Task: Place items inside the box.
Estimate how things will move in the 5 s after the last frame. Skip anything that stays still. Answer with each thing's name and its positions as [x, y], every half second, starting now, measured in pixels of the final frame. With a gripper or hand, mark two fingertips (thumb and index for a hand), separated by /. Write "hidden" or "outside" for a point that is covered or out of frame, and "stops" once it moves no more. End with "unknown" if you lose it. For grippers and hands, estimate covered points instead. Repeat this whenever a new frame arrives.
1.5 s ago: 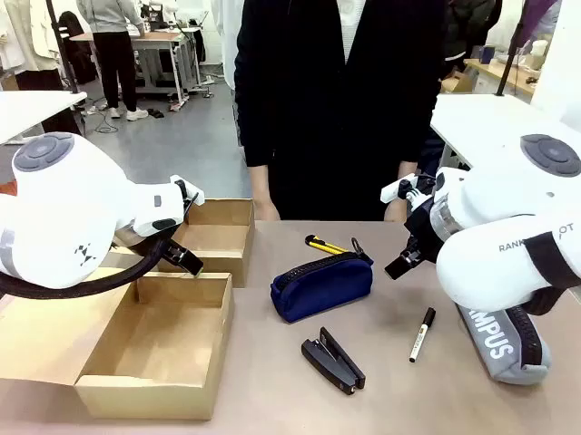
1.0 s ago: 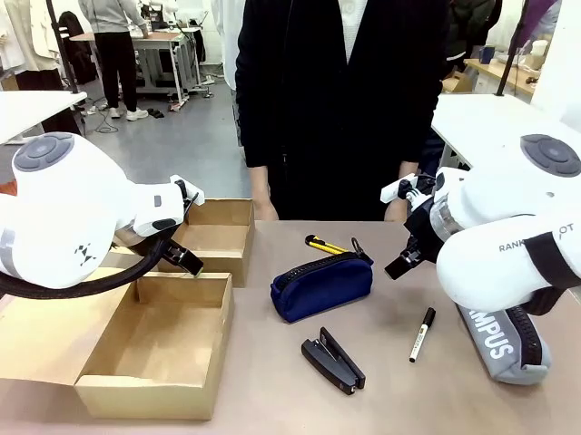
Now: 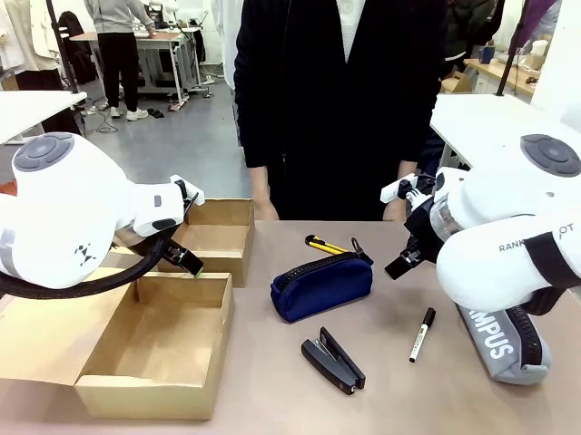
gray CAMPUS pencil case: [502, 327] [502, 327] [502, 327] [502, 327] [502, 327] [502, 327] [503, 326] [506, 320] [383, 182] [344, 171] [212, 193]
hand on the left: [277, 221]/[270, 232] [276, 221]/[269, 232] [275, 221]/[267, 232] [275, 221]/[268, 232] [276, 221]/[269, 232] [277, 221]/[269, 231] [271, 219]/[264, 228] [264, 215]/[259, 222] [302, 178]/[303, 198] [314, 148]/[322, 165] [221, 163]/[199, 169]
hand on the right: [384, 222]/[391, 233] [386, 221]/[393, 233] [388, 221]/[395, 232] [388, 220]/[395, 232] [387, 220]/[394, 232] [399, 225]/[414, 237] [461, 257]/[503, 270] [498, 294]/[529, 318] [400, 167]/[408, 178] [346, 150]/[324, 150] [356, 184]/[352, 198]
robot's left gripper: [199, 272]/[169, 253] [206, 255]/[175, 236] [84, 181]/[60, 183] outside outside outside stops
robot's right gripper: [418, 252]/[388, 273] [424, 232]/[389, 245] [547, 207]/[515, 188] outside outside outside outside outside outside outside [465, 287]/[446, 298]

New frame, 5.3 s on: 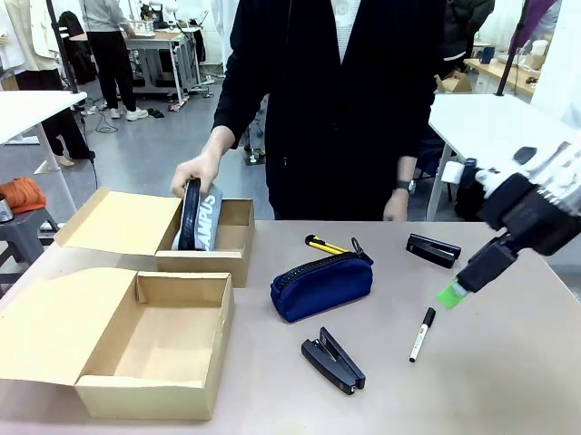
gray CAMPUS pencil case: [197, 220] [199, 233] stops
navy blue pencil case: [322, 285] [322, 285] [322, 285] [322, 285] [322, 287] [324, 290] [324, 290] [324, 288] [336, 286] [393, 329] [416, 355]
black stapler: [433, 250] [433, 250] [433, 250] [433, 250] [433, 250] [433, 250] [433, 250] [433, 250] [427, 241] [377, 196] [314, 183]
hand on the left: [203, 192]/[181, 197] [209, 223]/[182, 228] [279, 179]/[276, 187] [236, 208]/[230, 218] [235, 216]/[229, 227] [235, 216]/[229, 227] [255, 218]/[247, 229] [274, 221]/[265, 231] [275, 216]/[267, 225] [316, 179]/[311, 203] [314, 170]/[305, 196]
hand on the right: [384, 221]/[391, 232] [380, 221]/[388, 233] [375, 220]/[382, 232] [367, 217]/[373, 227] [370, 222]/[378, 231] [373, 222]/[381, 231] [398, 229]/[419, 236] [423, 240]/[458, 245] [423, 249]/[447, 256] [377, 191]/[375, 212] [354, 167]/[340, 194]
robot's right gripper: [456, 290]/[439, 304] [441, 277]/[430, 300] [330, 232]/[336, 262] [310, 255]/[320, 280] [317, 286]/[328, 309] [323, 300]/[324, 303] [321, 295]/[324, 303] [321, 296]/[322, 299] [327, 286]/[326, 288] [382, 352]/[380, 355] [406, 358]/[403, 361]

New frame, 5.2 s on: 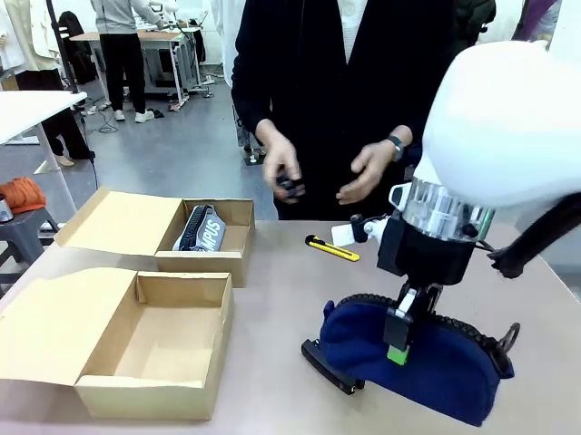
navy blue pencil case: [415, 356] [329, 330] [243, 304] [235, 304] [182, 311] [173, 327] [178, 333] [183, 338] stops
black stapler: [290, 186] [260, 208] [231, 231] [231, 239] hidden hidden hidden hidden hidden hidden hidden
hand on the left: [297, 178]/[284, 197] [266, 203]/[251, 217] [236, 229]/[218, 238] [264, 176]/[256, 179] outside outside outside outside [282, 208]/[272, 219] [328, 226]/[316, 239] [354, 252]/[340, 259]
hand on the right: [354, 168]/[338, 196] outside outside outside outside outside outside outside outside [384, 221]/[391, 232] [389, 221]/[397, 232]
robot's right gripper: [400, 360]/[398, 363] [310, 310]/[305, 309] [245, 298]/[240, 295] [240, 298]/[235, 295] [190, 301]/[184, 298] [183, 315]/[178, 314] [189, 332]/[184, 330] [212, 344]/[168, 331] [205, 344]/[168, 333] [212, 314]/[160, 298] [220, 317]/[164, 303]

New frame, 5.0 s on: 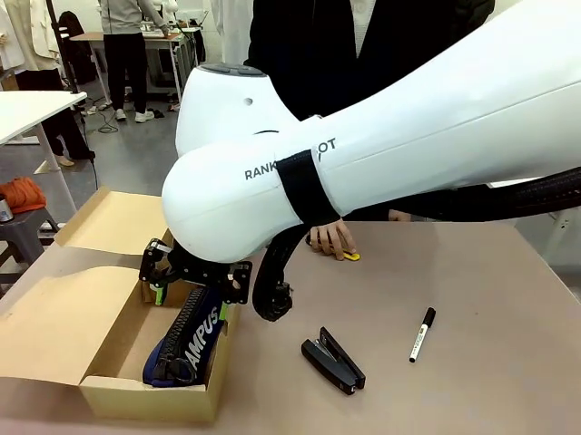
yellow utility knife: [332, 248] [298, 216] hidden [218, 235] [222, 237] [227, 239] stops
hand on the left: [354, 252]/[340, 259] [304, 213]/[292, 218] outside [239, 226]/[218, 240] [261, 205]/[237, 225] [282, 184]/[257, 209] [288, 211]/[281, 218] [231, 213]/[224, 224] [231, 217]/[224, 228] [231, 217]/[224, 228] [244, 218]/[237, 229]
hand on the right: [389, 221]/[397, 232] [390, 220]/[398, 232] [388, 221]/[395, 233] outside outside [381, 220]/[389, 232] [369, 219]/[377, 231] [354, 219]/[362, 231] [353, 220]/[361, 233] [356, 220]/[364, 232] [360, 214]/[365, 224]
robot's right gripper: [220, 317]/[164, 303] [225, 325]/[168, 315] [231, 310]/[173, 296] [348, 262]/[313, 210] [390, 267]/[362, 210] [390, 267]/[362, 210] [419, 277]/[396, 217] [539, 288]/[531, 217] outside outside outside

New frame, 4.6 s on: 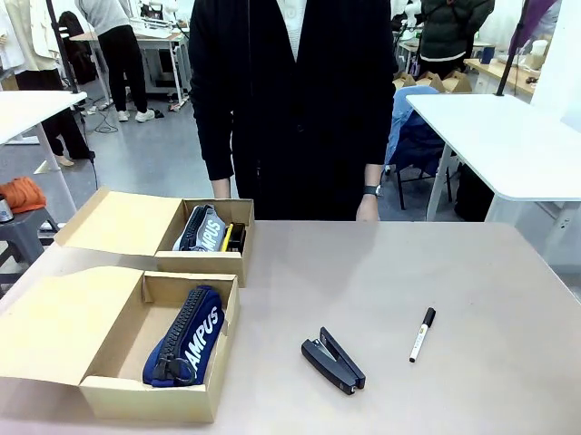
white marker with black cap: [422, 334] [422, 334] [422, 334] [422, 334] [422, 334] [390, 274] [348, 206] [309, 199] [269, 217] [229, 236] [221, 240]
hand on the left: [231, 217]/[224, 228] [247, 219]/[241, 229] [264, 220]/[257, 230] [272, 219]/[265, 228] [265, 217]/[259, 222] [288, 206]/[281, 212] [319, 187]/[320, 202] [308, 189]/[312, 208] [274, 204]/[272, 223] [239, 220]/[232, 238] [256, 202]/[250, 214]
hand on the right: [357, 220]/[365, 232] [361, 212]/[365, 223] [366, 203]/[366, 213] [380, 237]/[381, 249] [409, 333]/[419, 354] [385, 267]/[390, 286] [346, 199]/[347, 208] outside outside outside outside
robot's right gripper: outside outside [578, 356]/[545, 292] outside/[549, 285] outside outside outside [395, 391]/[341, 394] [385, 381]/[334, 398] [353, 359]/[311, 381] [360, 365]/[320, 388]

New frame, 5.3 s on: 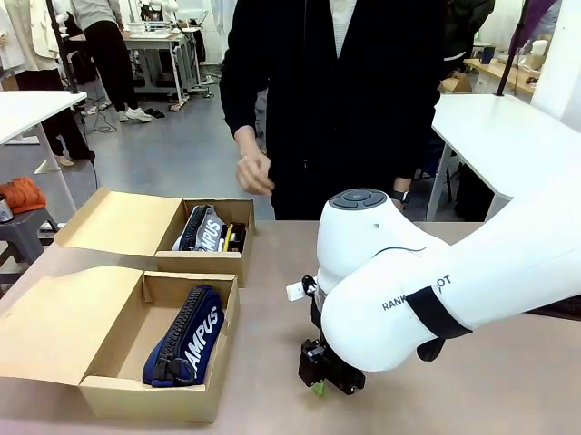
black stapler: [333, 362] [331, 362] [330, 361] [333, 359] [342, 357] [325, 345] [216, 303] [192, 303] [256, 309] [287, 322] [306, 330]
cardboard box with hinged lid: [169, 237] [169, 237] [169, 237] [169, 237] [169, 237] [169, 237] [169, 235] [175, 230] [201, 225] [202, 232] [203, 237]
hand on the left: [273, 186]/[270, 193] [252, 201]/[247, 211] [238, 212]/[232, 223] [237, 213]/[230, 224] [239, 210]/[232, 220] [229, 202]/[220, 212] [180, 179]/[164, 187] [180, 159]/[163, 163] [205, 156]/[190, 149] [234, 182]/[221, 179] [251, 198]/[239, 197]
hand on the right: [389, 224]/[395, 235] [375, 220]/[382, 231] [367, 217]/[374, 229] [358, 212]/[364, 224] [338, 198]/[341, 210] [290, 188]/[290, 201] [156, 197]/[149, 220] [135, 210]/[125, 242] [185, 168]/[162, 196] [214, 203]/[209, 225] [233, 229]/[239, 246]
robot's right gripper: [358, 368]/[318, 390] [342, 367]/[313, 382] [334, 365]/[316, 374] [338, 365]/[318, 368] [346, 363]/[319, 354] [345, 362]/[318, 353] [203, 305]/[176, 295] [189, 306]/[162, 299] [275, 322]/[251, 307] [280, 324]/[255, 309] [280, 324]/[255, 309]

